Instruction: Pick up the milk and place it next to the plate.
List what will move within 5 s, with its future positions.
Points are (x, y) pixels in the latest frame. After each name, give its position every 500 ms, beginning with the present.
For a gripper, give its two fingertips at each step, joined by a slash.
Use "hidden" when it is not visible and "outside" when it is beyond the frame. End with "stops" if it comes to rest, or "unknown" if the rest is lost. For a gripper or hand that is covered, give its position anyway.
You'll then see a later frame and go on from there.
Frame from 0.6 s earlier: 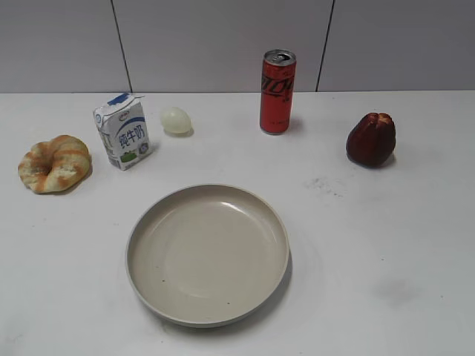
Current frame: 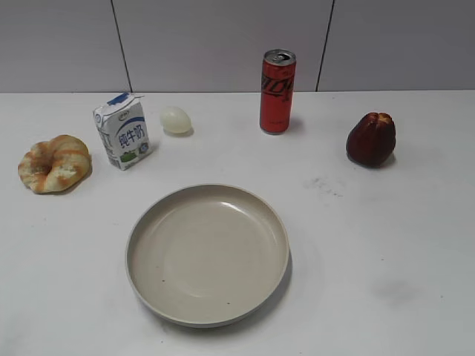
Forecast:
white and blue milk carton: (122, 131) (122, 131) (122, 131) (122, 131) (122, 131) (121, 128) (120, 124) (180, 97) (287, 153) (319, 192) (313, 203)
robot's left gripper: outside outside outside/(26, 97) (80, 86)/(116, 98) (100, 117)/(132, 131) (115, 130)/(131, 137) (113, 124)/(127, 130) (169, 100)/(183, 106) (307, 149)/(330, 155) (309, 191)/(334, 192) (298, 207)/(321, 208)

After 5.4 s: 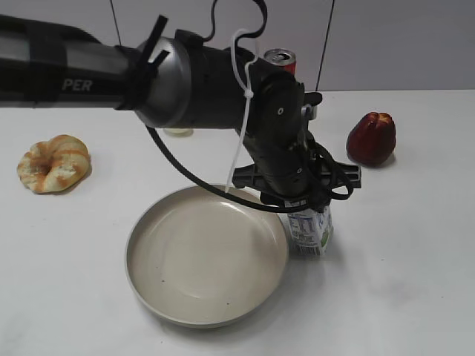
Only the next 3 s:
robot's left gripper: (296, 208)/(321, 209) (293, 207)/(343, 206) (243, 81)/(298, 74) outside/(42, 53) outside outside outside

